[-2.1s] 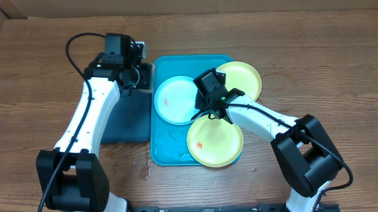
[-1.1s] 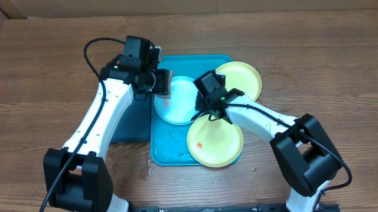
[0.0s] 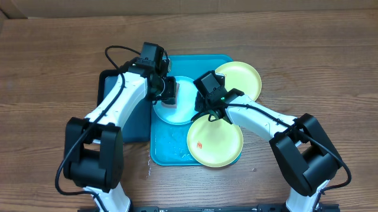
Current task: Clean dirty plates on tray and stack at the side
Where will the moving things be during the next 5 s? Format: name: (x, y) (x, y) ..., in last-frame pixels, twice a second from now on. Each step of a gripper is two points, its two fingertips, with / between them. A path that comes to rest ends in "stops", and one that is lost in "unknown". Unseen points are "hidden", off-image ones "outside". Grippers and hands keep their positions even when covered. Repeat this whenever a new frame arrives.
green and pink sponge: (171, 96) (171, 97) (169, 97) (168, 98) (167, 99) (166, 99) (171, 99) (170, 88) (172, 99) stops
robot's left gripper: (170, 94)/(170, 94) (170, 95)/(170, 95) (169, 95)/(169, 95) (168, 96)/(168, 96) (166, 96)/(166, 96) (165, 95)/(165, 95) (171, 99)/(171, 99) (171, 86)/(171, 86) (173, 98)/(173, 98) (173, 102)/(173, 102) (178, 99)/(178, 99)

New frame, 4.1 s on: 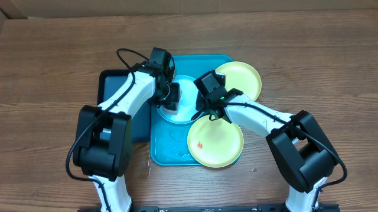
green and pink sponge: (173, 102) (172, 101) (171, 99) (177, 99) (183, 100) (177, 96) (171, 96) (182, 88) (184, 84) (177, 86) (169, 89)
robot's left gripper: (171, 100)/(171, 100) (176, 102)/(176, 102) (174, 97)/(174, 97) (167, 100)/(168, 100) (183, 103)/(183, 103) (173, 94)/(173, 94) (169, 97)/(169, 97) (187, 91)/(187, 91) (171, 92)/(171, 92) (170, 101)/(170, 101) (169, 89)/(169, 88)

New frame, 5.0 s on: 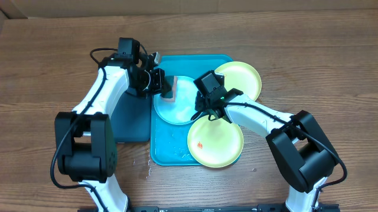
green and pink sponge: (169, 89) (173, 94) (176, 99) (129, 104) (130, 125) (131, 122) stops
light blue plate: (178, 100) (178, 100) (178, 101) (178, 101) (178, 101) (178, 101) (178, 99) (179, 90) (155, 80) (126, 86) (114, 78)
robot's left gripper: (169, 89)/(169, 88) (170, 107)/(170, 107) (174, 96)/(174, 96) (129, 102)/(129, 102) (121, 120)/(137, 116) (100, 77)/(117, 70) (81, 80)/(109, 66) stops
robot's right gripper: (206, 103)/(206, 103) (205, 103)/(206, 103) (205, 103)/(206, 103) (204, 103)/(207, 103) (204, 103)/(208, 104) (205, 103)/(206, 103) (206, 101)/(206, 101) (209, 90)/(209, 90) (178, 81)/(178, 81) (156, 83)/(156, 83) (143, 63)/(143, 63)

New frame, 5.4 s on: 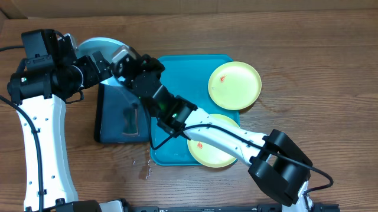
light blue plate: (104, 62) (97, 52) (100, 54) (104, 65) (120, 79) (152, 56) (225, 43) (274, 57) (296, 86) (286, 96) (273, 97)
robot's right gripper: (131, 49)/(131, 49) (119, 40)/(119, 40) (116, 44)/(116, 43) (117, 50)/(117, 50) (144, 62)/(144, 62) (179, 48)/(179, 48) (253, 41)/(253, 41) (323, 74)/(323, 74) (318, 104)/(318, 104) (303, 117)/(303, 117) (289, 116)/(292, 118)

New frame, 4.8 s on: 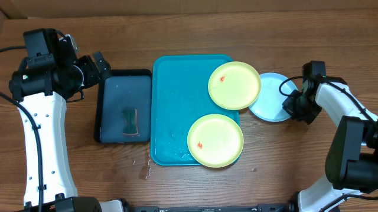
yellow plate with red stain: (234, 85) (234, 85) (234, 85) (234, 85) (234, 85) (234, 85) (231, 85) (224, 84) stops
robot's right gripper: (292, 116)/(293, 117) (282, 116)/(292, 121) (275, 85)/(286, 89) (262, 85)/(274, 87) (259, 90)/(271, 92) (258, 95)/(263, 96) (253, 92)/(256, 92) (244, 90)/(251, 91) (247, 89)/(253, 90) (247, 88)/(251, 89) (245, 89)/(250, 90)

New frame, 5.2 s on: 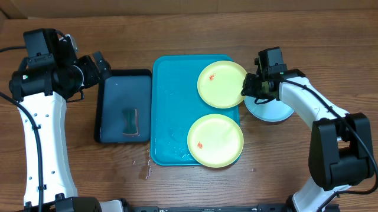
yellow plate with red stain: (223, 84) (223, 84) (223, 84) (223, 84) (221, 85) (210, 86) (200, 88) (191, 89) stops
robot's right gripper: (245, 89)/(250, 91) (246, 90)/(251, 91) (246, 90)/(251, 91) (246, 90)/(250, 91) (247, 90)/(248, 90) (231, 81)/(231, 81) (217, 85)/(217, 85) (213, 85)/(223, 83) (214, 89)/(222, 90) (217, 94)/(222, 95) (218, 98)/(218, 98)

